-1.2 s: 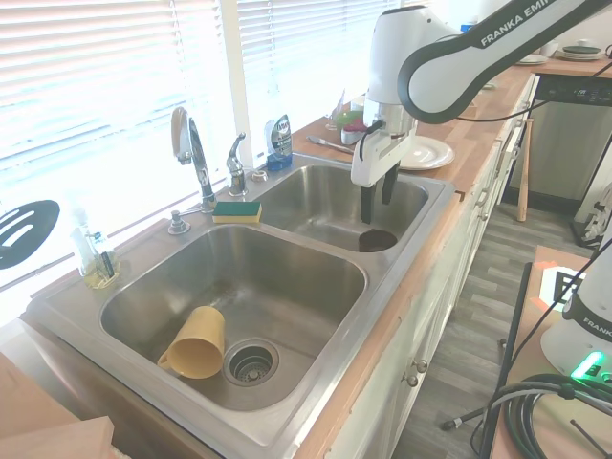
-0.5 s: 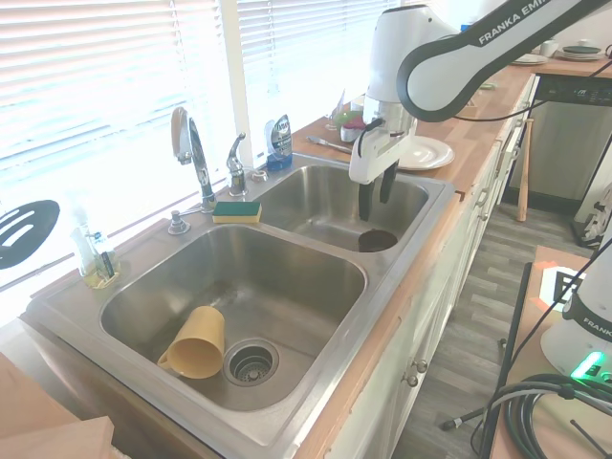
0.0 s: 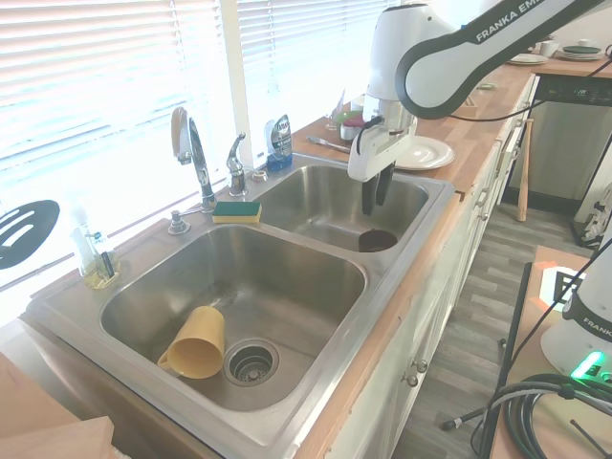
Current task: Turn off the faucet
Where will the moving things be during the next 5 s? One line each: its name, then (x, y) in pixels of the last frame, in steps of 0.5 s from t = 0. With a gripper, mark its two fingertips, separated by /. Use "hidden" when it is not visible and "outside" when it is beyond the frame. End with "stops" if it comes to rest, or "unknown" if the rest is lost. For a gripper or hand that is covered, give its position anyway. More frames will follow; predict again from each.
chrome faucet handle: (235, 152) (235, 152) (235, 152) (235, 152) (235, 152) (236, 153) (242, 159) stops
robot gripper: (367, 214)/(380, 205) (369, 211)/(374, 208) (330, 184)/(334, 182) (266, 151)/(269, 150) (237, 134)/(240, 133) (233, 142)/(236, 141) (237, 152)/(241, 151) (241, 156)/(245, 155) (276, 169)/(280, 168) (319, 186)/(323, 185) (362, 203)/(366, 202)

